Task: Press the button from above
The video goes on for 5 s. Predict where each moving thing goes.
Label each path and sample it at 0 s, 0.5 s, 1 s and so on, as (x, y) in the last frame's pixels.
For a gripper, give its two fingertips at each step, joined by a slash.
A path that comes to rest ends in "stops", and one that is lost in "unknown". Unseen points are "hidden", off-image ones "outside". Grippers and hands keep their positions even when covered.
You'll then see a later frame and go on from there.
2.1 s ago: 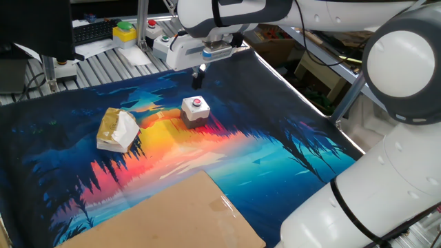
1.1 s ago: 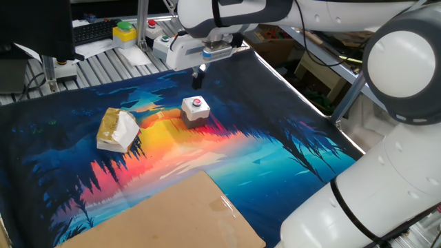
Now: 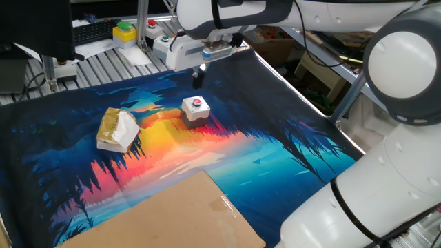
gripper: (197, 88)/(197, 88) (199, 85)/(199, 85) (200, 75)/(200, 75) (194, 71)/(194, 71) (188, 77)/(188, 77) (180, 77)/(180, 77) (178, 77)/(178, 77) (177, 77)/(177, 77) (177, 78)/(177, 78) (178, 77)/(178, 77) (194, 69)/(194, 69)

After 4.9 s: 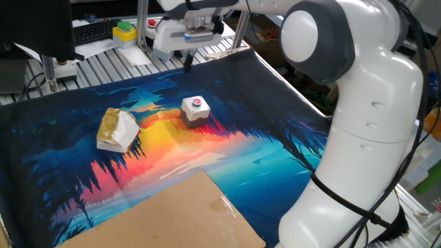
gripper: (185, 73)/(185, 73) (200, 67)/(200, 67) (206, 65)/(206, 65) (207, 65)/(207, 65) (207, 70)/(207, 70) (204, 82)/(204, 82) (201, 94)/(201, 94) (201, 98)/(201, 98) (200, 102)/(200, 102) stops

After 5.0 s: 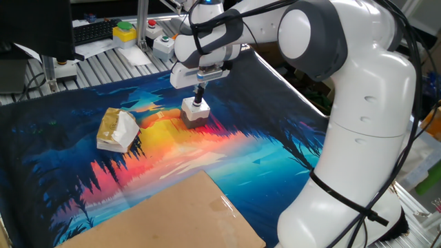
white and grey box with red button: (195, 112) (195, 112) (195, 113) (197, 115) (201, 118) stops
gripper: (198, 101)/(198, 101) (198, 101)/(198, 101) (197, 101)/(197, 101) (198, 102)/(198, 102) (206, 108)/(206, 108) (206, 103)/(206, 103) (206, 103)/(206, 103) (205, 104)/(205, 104) stops

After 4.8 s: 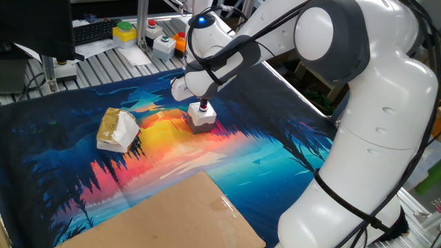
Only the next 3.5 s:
gripper: (203, 105)/(203, 105) (207, 109)/(207, 109) (206, 108)/(206, 108) (205, 108)/(205, 108) (205, 107)/(205, 107) (205, 93)/(205, 93) (199, 71)/(199, 71) (197, 65)/(197, 65)

